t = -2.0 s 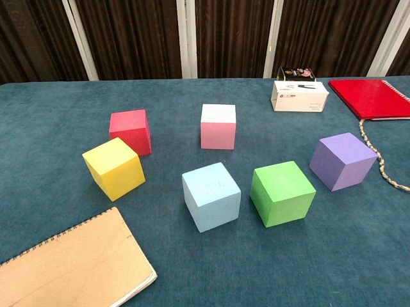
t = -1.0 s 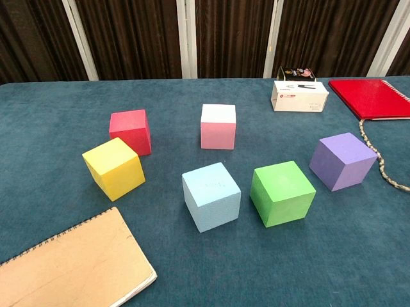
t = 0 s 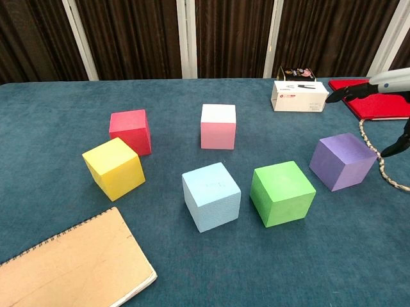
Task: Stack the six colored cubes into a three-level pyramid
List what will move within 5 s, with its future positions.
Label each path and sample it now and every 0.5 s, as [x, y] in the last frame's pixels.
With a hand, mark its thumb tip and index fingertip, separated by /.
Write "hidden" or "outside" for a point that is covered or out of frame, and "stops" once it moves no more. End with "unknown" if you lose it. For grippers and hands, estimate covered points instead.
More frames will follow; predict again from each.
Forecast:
purple cube: [343, 161] [343, 161] [343, 161] [343, 161] [343, 152] [330, 127] [299, 107] [278, 115] [266, 122] [259, 123] [254, 124]
right robot hand: [382, 155]/[327, 101] [372, 164]/[323, 120] [369, 168]/[325, 131] [362, 170]/[325, 138] [361, 159]/[328, 127] [343, 131]/[321, 102] [303, 110]/[297, 81] [280, 120]/[276, 92] [266, 125]/[264, 98] [260, 128]/[258, 100] [254, 129]/[252, 102]

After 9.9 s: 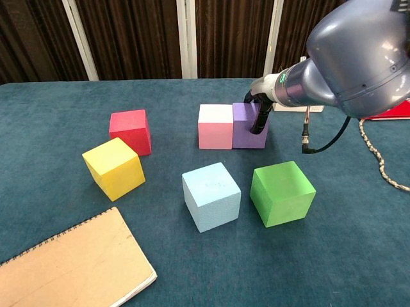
left robot hand: outside outside outside outside outside outside outside outside outside [99, 132]/[111, 93] [115, 135]/[125, 96]
right robot hand: [253, 132]/[246, 104] [254, 136]/[246, 106] [252, 141]/[243, 104] [261, 132]/[250, 94] [314, 98]/[303, 52] [394, 72]/[381, 15] outside outside outside outside outside

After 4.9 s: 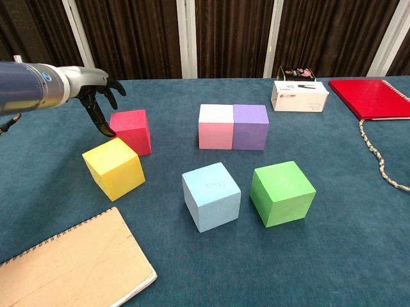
red cube: [131, 133] [131, 133] [131, 132] [134, 125] [141, 115] [157, 112] [169, 117] [173, 119] [177, 119] [180, 121] [180, 123]
left robot hand: [114, 135]/[124, 95] [119, 135]/[128, 102] [121, 137]/[129, 111] [123, 129]/[131, 103] [129, 118]/[140, 93] [145, 113]/[160, 90] [157, 118]/[171, 95] [162, 121]/[175, 97] [167, 121]/[179, 97] [170, 123]/[182, 99] [170, 124]/[183, 101]

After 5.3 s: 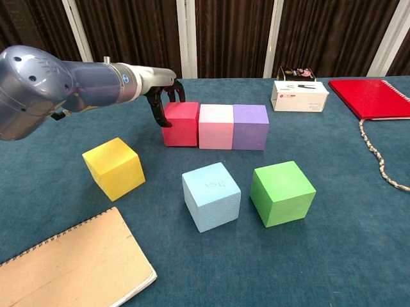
left robot hand: [170, 125]/[183, 102] [172, 126]/[185, 102] [172, 125]/[186, 102] [171, 126]/[185, 102] [168, 128]/[186, 98] [154, 122]/[174, 87] [133, 120]/[154, 88] [128, 135]/[151, 105] [140, 143]/[161, 113] [146, 148]/[167, 116] [139, 140]/[159, 113]

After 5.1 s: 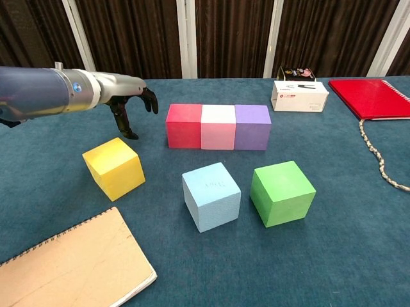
left robot hand: [137, 138]/[156, 113] [99, 98]/[122, 63] outside outside outside outside outside outside outside outside outside
right robot hand: outside outside [409, 166]/[406, 100] [386, 206]/[336, 138] [365, 209]/[313, 145] [336, 207]/[287, 147] [319, 205]/[276, 156] [313, 205]/[273, 164] [313, 205]/[271, 166] [310, 205]/[268, 168] [305, 205]/[263, 169]

